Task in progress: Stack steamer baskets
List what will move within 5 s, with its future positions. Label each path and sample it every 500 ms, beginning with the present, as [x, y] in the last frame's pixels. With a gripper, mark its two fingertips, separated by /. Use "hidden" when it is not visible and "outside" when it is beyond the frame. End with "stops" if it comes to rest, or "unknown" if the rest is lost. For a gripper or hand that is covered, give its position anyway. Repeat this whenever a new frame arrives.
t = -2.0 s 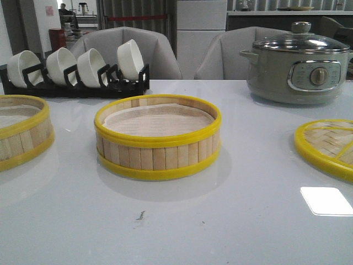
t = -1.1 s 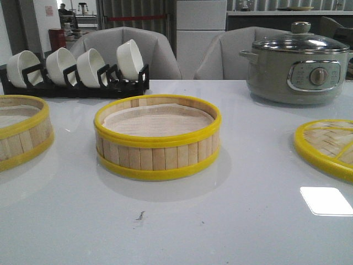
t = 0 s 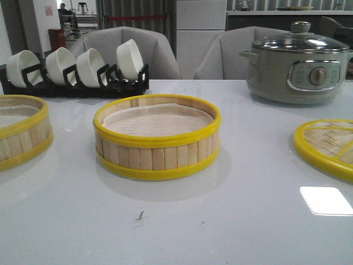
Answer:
robot's left gripper: outside outside outside outside outside outside outside outside outside/[15, 58] [5, 88]/[32, 92] [14, 134]/[39, 138]

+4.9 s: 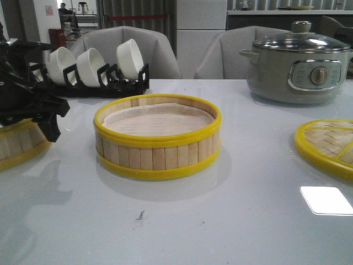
bamboo steamer basket with yellow rims: [22, 131] [22, 128] [76, 50] [158, 59] [151, 98] [154, 100] [155, 101] [156, 103] stops
robot's left gripper: [13, 130]/[39, 134] [27, 117]/[36, 118] [117, 31]/[125, 32] [199, 41]/[208, 42] [191, 87]/[200, 90] [199, 94]/[207, 95] [200, 99]/[208, 101] [197, 94]/[219, 100] [188, 68]/[212, 75] outside outside

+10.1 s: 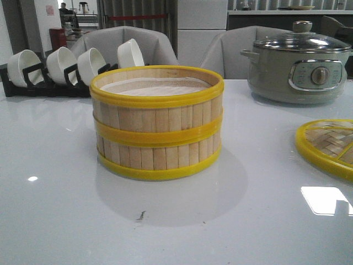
woven steamer lid with yellow rim: [328, 148] [328, 148] [328, 148] [328, 148] [309, 98] [234, 37] [160, 55] [154, 72] [154, 73] [154, 75] [155, 78]
robot's right gripper: outside outside outside outside [345, 83]/outside outside [152, 31]/[166, 31] [151, 37]/[165, 37] [150, 42]/[163, 42] [150, 43]/[163, 42] [145, 39]/[162, 38]

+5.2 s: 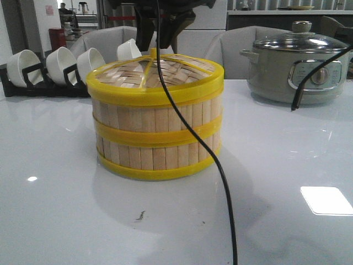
robot's right gripper: [145, 39]/[163, 38] outside outside outside outside outside stops

